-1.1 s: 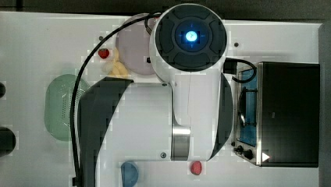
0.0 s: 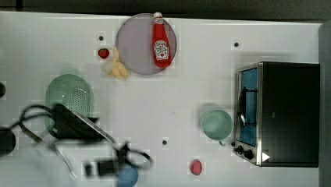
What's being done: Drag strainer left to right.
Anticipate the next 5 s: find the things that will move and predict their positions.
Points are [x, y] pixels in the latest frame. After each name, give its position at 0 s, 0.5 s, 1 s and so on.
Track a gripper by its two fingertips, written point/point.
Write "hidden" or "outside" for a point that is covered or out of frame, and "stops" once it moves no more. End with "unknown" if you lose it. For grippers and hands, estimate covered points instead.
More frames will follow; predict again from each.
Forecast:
green oval strainer: [69, 107] [69, 107] [69, 107] [70, 108] [78, 110] [87, 112] [99, 114] [116, 111] [136, 108] [157, 108] [169, 110]
gripper: [117, 148]/[87, 124] [77, 141]/[60, 119] [78, 134]/[72, 111] [83, 129]/[80, 107] [94, 130]/[93, 109] [96, 124]/[95, 103] [117, 126]/[117, 105] [132, 123]/[133, 102] [150, 120]/[152, 100] [168, 120]/[169, 100] [184, 121]/[185, 101]

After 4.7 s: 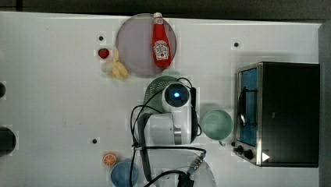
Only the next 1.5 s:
green oval strainer: [166, 109] [171, 110] [175, 111] [179, 112]
gripper: [174, 122]/[176, 101] [190, 124]/[192, 104] [191, 125]/[189, 104] [187, 123]/[180, 99]

